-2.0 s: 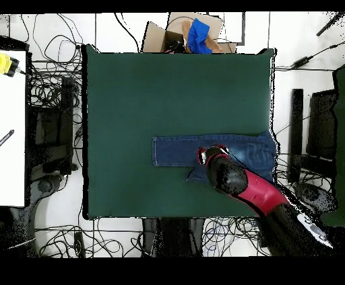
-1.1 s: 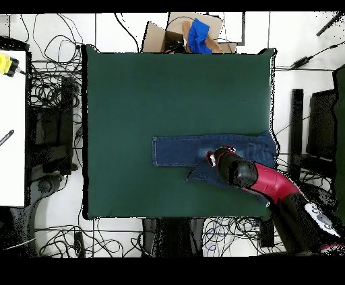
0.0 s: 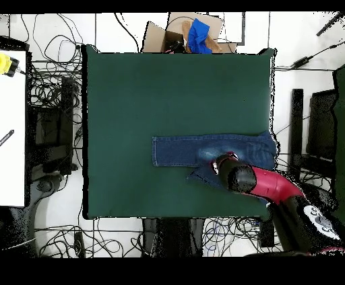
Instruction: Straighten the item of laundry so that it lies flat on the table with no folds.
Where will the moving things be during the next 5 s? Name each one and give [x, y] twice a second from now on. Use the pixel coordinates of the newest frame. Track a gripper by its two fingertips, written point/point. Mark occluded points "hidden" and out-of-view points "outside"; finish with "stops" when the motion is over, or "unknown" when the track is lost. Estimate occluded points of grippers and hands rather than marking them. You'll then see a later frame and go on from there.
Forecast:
gripper: [213, 159]/[222, 155] [220, 169]/[228, 165] [225, 184]/[234, 180] [222, 199]/[231, 195] [216, 204]/[224, 200] [216, 204]/[224, 200] [216, 204]/[224, 200] [221, 201]/[221, 201] [221, 201]/[221, 201] [220, 201]/[221, 201] [211, 201]/[211, 201]

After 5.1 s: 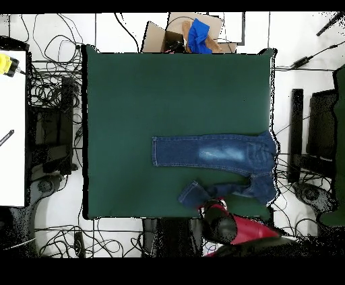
blue denim jeans: [223, 167] [222, 166] [221, 166] [221, 169] [216, 176] [204, 183] [199, 184] [197, 185] stops
gripper: [208, 200]/[208, 200] [185, 200]/[185, 200] [178, 196]/[178, 196] [169, 202]/[169, 202] [154, 214]/[154, 214] [137, 229]/[138, 229] [129, 231]/[130, 231] [128, 233]/[128, 233] [126, 239]/[132, 239] [128, 238]/[132, 238] [131, 236]/[131, 236]

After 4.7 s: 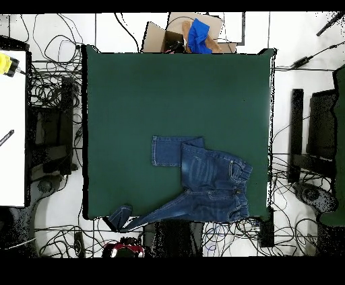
gripper: [130, 237]/[130, 237] [133, 236]/[133, 236] [135, 236]/[135, 236] [150, 214]/[150, 214] [166, 192]/[166, 192] [172, 175]/[172, 175] [167, 159]/[167, 159] [152, 145]/[152, 145] [150, 139]/[150, 139] [142, 144]/[151, 139] [142, 144]/[151, 140]

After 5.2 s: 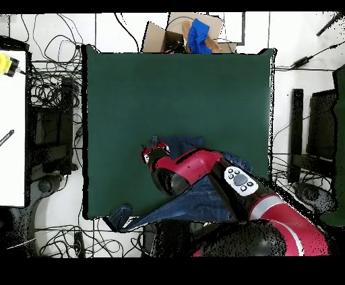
gripper: [143, 144]/[152, 140] [149, 142]/[158, 137] [165, 139]/[174, 134] [148, 140]/[155, 133] [159, 144]/[167, 138] [171, 148]/[179, 142] [189, 150]/[198, 145] [186, 150]/[194, 145] [186, 150]/[194, 145] [184, 156]/[193, 152] [184, 165]/[193, 161]

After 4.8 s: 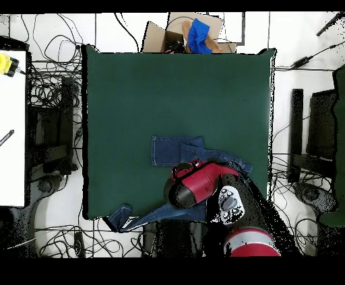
gripper: [184, 163]/[194, 160] [184, 165]/[193, 162] [181, 168]/[190, 165] [172, 171]/[181, 167] [161, 169]/[169, 165] [150, 176]/[159, 172] [152, 169]/[162, 166] [151, 165]/[161, 161] [148, 160]/[157, 156] [151, 151]/[160, 146] [152, 139]/[160, 133]

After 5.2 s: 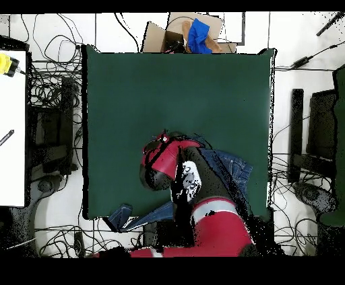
blue denim jeans: [196, 185] [196, 185] [196, 186] [197, 186] [197, 186] [197, 187] [198, 188] [197, 195] [204, 200] [192, 212] [183, 216]
gripper: [154, 138]/[161, 132] [163, 141]/[170, 135] [182, 151]/[191, 148] [184, 152]/[193, 149] [184, 152]/[193, 150] [186, 155]/[195, 153] [191, 159]/[191, 159] [189, 173]/[189, 173] [183, 196]/[183, 196] [170, 218]/[170, 218] [159, 216]/[159, 216]

